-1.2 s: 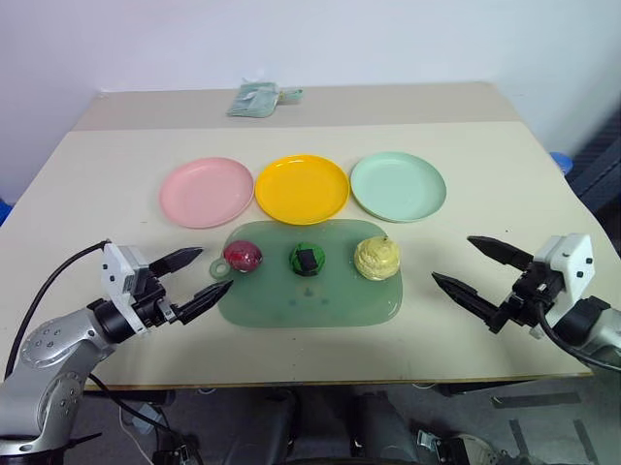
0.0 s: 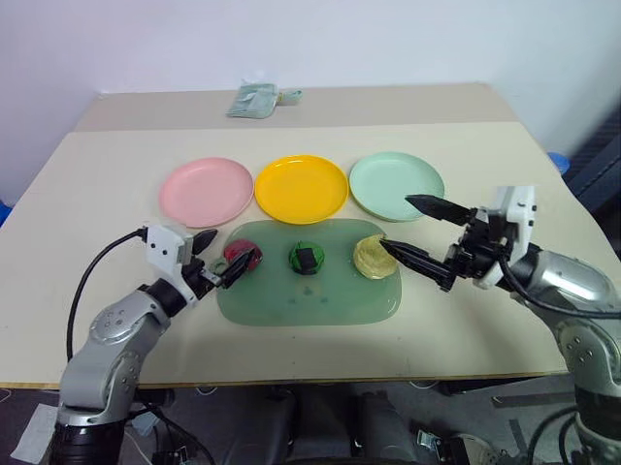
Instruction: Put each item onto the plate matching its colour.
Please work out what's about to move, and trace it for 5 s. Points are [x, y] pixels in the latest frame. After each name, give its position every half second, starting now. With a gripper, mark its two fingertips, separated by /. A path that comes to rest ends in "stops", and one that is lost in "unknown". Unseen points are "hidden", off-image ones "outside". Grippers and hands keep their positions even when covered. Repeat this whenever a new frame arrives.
red onion: [243, 255] [243, 254] [236, 226] [231, 199] [225, 176] [213, 169] [216, 173] [212, 172] [208, 171] [203, 170] [201, 171]
green vegetable with black patch: [307, 259] [308, 259] [309, 257] [310, 257] [309, 257] [306, 258] [302, 258] [301, 258] [293, 242] [313, 200] [362, 175]
left gripper: [218, 230]/[255, 247] [231, 234]/[268, 249] [222, 214]/[256, 220] [218, 189]/[251, 188] [223, 177]/[253, 179] [242, 219]/[265, 251] [237, 262]/[247, 305] [229, 271]/[242, 315] [224, 267]/[241, 308] [236, 238]/[263, 270] [261, 217]/[291, 246]
right gripper: [405, 198]/[378, 240] [377, 199]/[358, 248] [378, 200]/[359, 248] [383, 187]/[359, 232] [382, 177]/[355, 218] [352, 191]/[328, 233] [306, 201]/[292, 253] [301, 228]/[290, 264] [294, 228]/[281, 254] [318, 186]/[300, 208] [369, 168]/[349, 186]

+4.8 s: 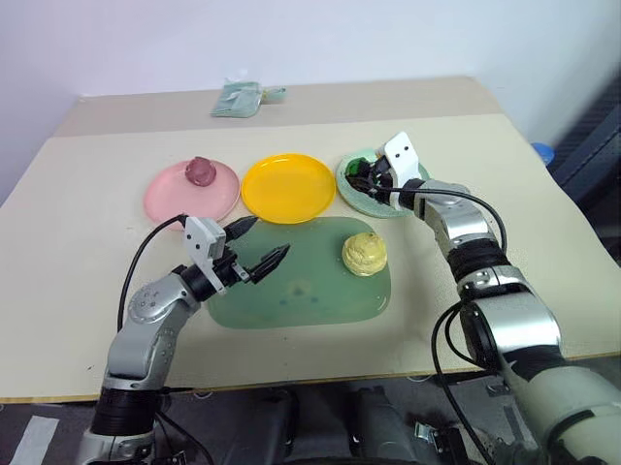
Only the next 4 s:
red onion: [200, 171] [204, 171] [207, 171] [210, 171] [215, 169] [213, 170] stops
green vegetable with black patch: [360, 173] [366, 177] [372, 181] [376, 183] [381, 184] [378, 183] stops
pale yellow pear: [364, 254] [366, 254] [369, 255] [371, 255] [374, 259] [357, 230] [321, 183] [306, 182] [308, 181]
left gripper: [259, 216]/[290, 244] [264, 219]/[292, 249] [268, 223]/[295, 254] [273, 230]/[295, 264] [262, 270]/[272, 323] [244, 239]/[271, 272] [219, 232]/[257, 250] [212, 238]/[252, 256] [216, 244]/[254, 267]
right gripper: [365, 160]/[345, 176] [376, 180]/[355, 201] [388, 200]/[365, 225] [379, 224]/[358, 254] [368, 232]/[347, 260] [352, 203]/[335, 226] [323, 151]/[299, 171] [338, 150]/[310, 176] [378, 163]/[350, 194]

